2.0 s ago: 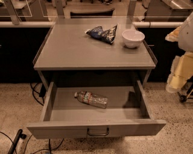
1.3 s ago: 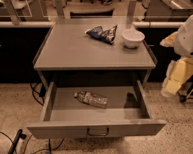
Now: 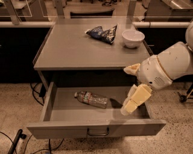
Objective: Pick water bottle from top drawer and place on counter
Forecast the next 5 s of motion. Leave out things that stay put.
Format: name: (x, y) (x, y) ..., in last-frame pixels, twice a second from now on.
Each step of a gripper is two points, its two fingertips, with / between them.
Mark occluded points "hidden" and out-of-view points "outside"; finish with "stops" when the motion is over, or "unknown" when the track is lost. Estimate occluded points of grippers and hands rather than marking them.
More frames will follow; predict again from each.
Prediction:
white gripper with yellow fingers: (123, 112)/(124, 70) (113, 116)/(118, 78) (105, 118)/(113, 85) (98, 114)/(108, 85) (93, 111)/(105, 84) (91, 111)/(104, 86) (90, 111)/(103, 86) (88, 111)/(102, 88) (88, 112)/(102, 90) (89, 111)/(100, 92) (90, 107)/(97, 96)

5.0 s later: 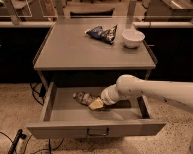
clear plastic water bottle: (90, 100) (90, 100) (90, 100) (90, 99) (91, 95) (95, 92) (98, 86) (100, 72) (96, 53) (92, 50) (89, 47)
white gripper with yellow fingers: (90, 107)/(97, 96) (90, 107)/(96, 97) (90, 107)/(96, 97) (91, 106)/(96, 96) (92, 103)/(97, 92) (96, 99)/(101, 89) (100, 94)/(104, 83) (103, 80)/(107, 68) (101, 62)/(104, 51) (96, 58)/(100, 47) (93, 55)/(96, 45)

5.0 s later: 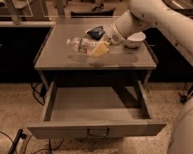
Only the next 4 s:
clear plastic water bottle: (89, 47) (86, 45) (85, 44) (85, 43) (85, 44) (86, 45) (86, 45) (87, 45) (89, 46)
white gripper with yellow fingers: (93, 55)/(96, 45) (90, 53)/(94, 43) (89, 51)/(92, 41) (88, 50)/(92, 41) (88, 51)/(92, 42) (89, 52)/(93, 42) (89, 52)/(93, 42) (89, 52)/(94, 40) (88, 55)/(97, 37)

